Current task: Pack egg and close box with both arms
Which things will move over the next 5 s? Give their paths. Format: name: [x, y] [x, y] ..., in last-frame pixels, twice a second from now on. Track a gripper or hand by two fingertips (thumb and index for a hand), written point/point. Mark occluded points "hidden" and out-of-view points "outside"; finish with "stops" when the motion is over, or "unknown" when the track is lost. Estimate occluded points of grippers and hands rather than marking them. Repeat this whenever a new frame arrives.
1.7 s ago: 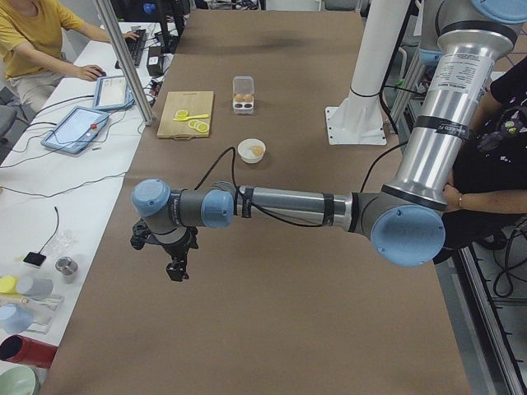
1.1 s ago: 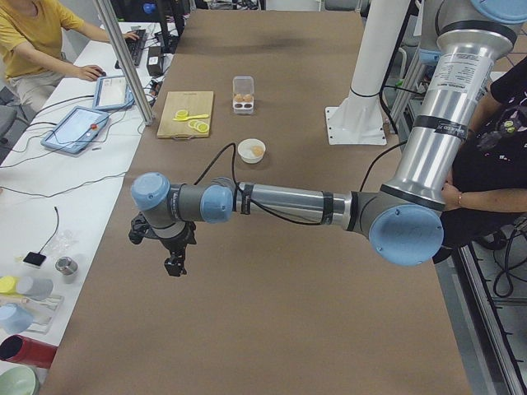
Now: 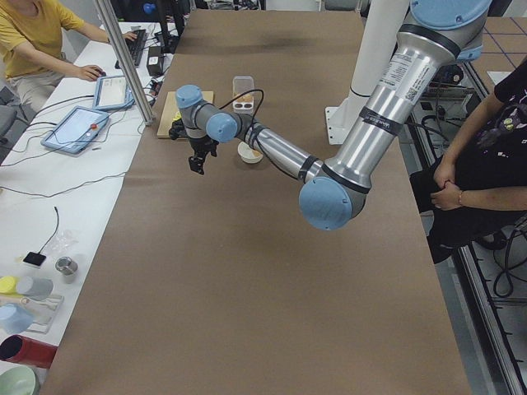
hand of person in yellow on the right: [130, 40]/[137, 38] [124, 45]/[131, 44] [119, 50]/[125, 51] [114, 54]/[120, 57] [114, 54]/[120, 57] [114, 54]/[120, 57] [107, 48]/[112, 50] [83, 27]/[83, 26] [59, 6]/[54, 2] stops
robot's left gripper: [202, 174]/[214, 158] [224, 163]/[234, 147] [244, 153]/[252, 139] [251, 152]/[257, 139] [251, 154]/[257, 142] [249, 155]/[255, 143] [251, 155]/[257, 144] [255, 155]/[261, 145] stops

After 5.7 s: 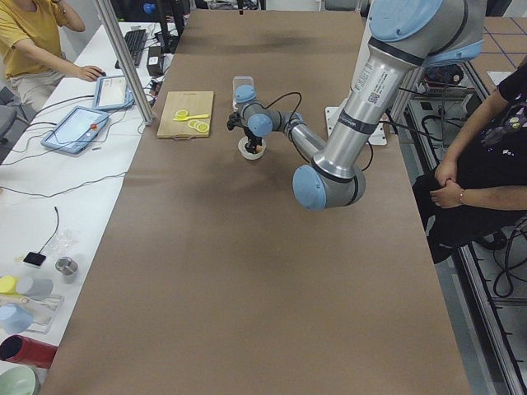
brown egg: [258, 148] hidden hidden hidden [224, 101] [226, 95] [229, 86] [227, 89] [226, 92] [226, 93] [229, 96]
hand of person in yellow on the right: [55, 2]/[51, 0] [52, 21]/[47, 20] [49, 39]/[44, 39] [46, 54]/[40, 56] [45, 53]/[39, 55] stops
robot's left gripper: [255, 155]/[260, 146] [256, 154]/[260, 147] [248, 148]/[252, 141] [237, 136]/[241, 128] [227, 115]/[230, 106] [228, 96]/[229, 87] [230, 92]/[231, 83] [229, 95]/[230, 86] [226, 98]/[227, 90] [227, 99]/[228, 90] [230, 102]/[231, 94]

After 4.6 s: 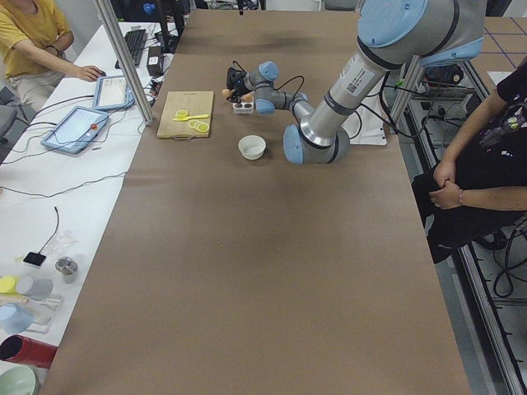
brown egg: [226, 93] [230, 97] [232, 100] hidden hidden hidden hidden [238, 104] stops
hand of person in yellow on the right: [43, 51]/[38, 53] [43, 51]/[38, 53] [47, 50]/[43, 51] [62, 45]/[62, 45] [78, 40]/[81, 38] [93, 37]/[99, 34] [107, 36]/[114, 33] [121, 35]/[130, 31] stops
robot's left gripper: [227, 99]/[228, 91] [230, 102]/[231, 94] [232, 105]/[233, 90] [232, 105]/[233, 88] [227, 106]/[230, 89] [211, 116]/[216, 99] [194, 138]/[202, 120] [183, 166]/[193, 148] [179, 186]/[191, 169] stops
robot's right gripper: [241, 15]/[241, 7] [241, 15]/[241, 7] [241, 15]/[241, 7] [241, 15]/[241, 7] [240, 14]/[240, 7] [238, 15]/[236, 8] [239, 28]/[235, 22] [242, 51]/[236, 46] [243, 67]/[236, 62] [244, 77]/[240, 75] [242, 87]/[239, 84]

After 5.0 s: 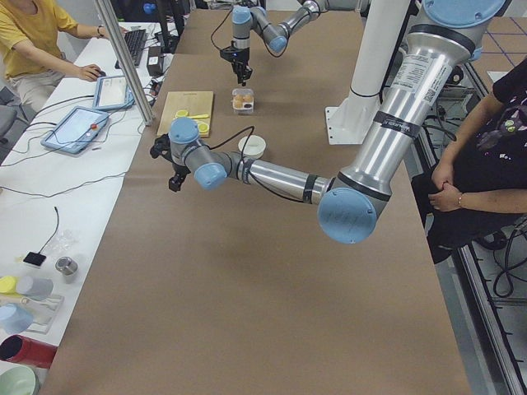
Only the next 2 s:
robot's left gripper: [178, 189]/[191, 172] [178, 189]/[191, 172] [177, 191]/[189, 173] [168, 214]/[181, 194] [165, 237]/[177, 213]
robot's right gripper: [242, 87]/[239, 84] [242, 81]/[234, 76] [240, 51]/[234, 44] [234, 29]/[233, 21] [231, 15]/[231, 7]

